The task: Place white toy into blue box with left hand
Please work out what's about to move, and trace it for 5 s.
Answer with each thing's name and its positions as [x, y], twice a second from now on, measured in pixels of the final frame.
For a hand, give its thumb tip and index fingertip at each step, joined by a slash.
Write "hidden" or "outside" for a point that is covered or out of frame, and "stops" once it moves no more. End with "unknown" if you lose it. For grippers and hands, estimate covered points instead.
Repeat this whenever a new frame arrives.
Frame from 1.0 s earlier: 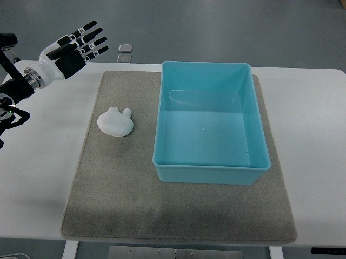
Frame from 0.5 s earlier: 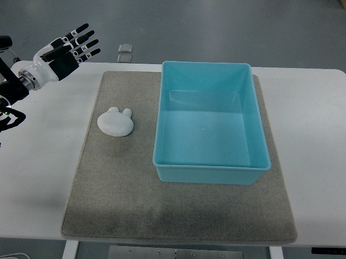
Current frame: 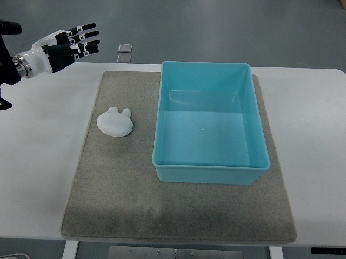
white bunny plush toy: [115, 122] [115, 122] [115, 122] [115, 122] [115, 122] [115, 122] [116, 120] [113, 91] [135, 62] [185, 81] [199, 99]
black and white robot hand: [97, 47]/[96, 25] [100, 75]/[108, 46] [103, 102]/[120, 67] [107, 126]/[130, 86] [109, 135]/[134, 99] [111, 138]/[133, 108] [117, 129]/[126, 105] [116, 100]/[122, 75] [138, 72]/[145, 44] [186, 91]/[197, 62] [198, 108]/[212, 80]

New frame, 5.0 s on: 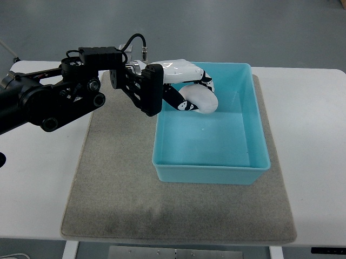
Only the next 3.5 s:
white bunny plush toy: [199, 98] [190, 127] [198, 122] [202, 120] stops
black and white robot hand: [198, 108]/[211, 80] [189, 113]/[226, 69] [171, 73]/[188, 20] [141, 51]/[146, 7] [117, 47]/[121, 18] [94, 43]/[97, 29] [92, 44]/[94, 30] [90, 45]/[93, 31]

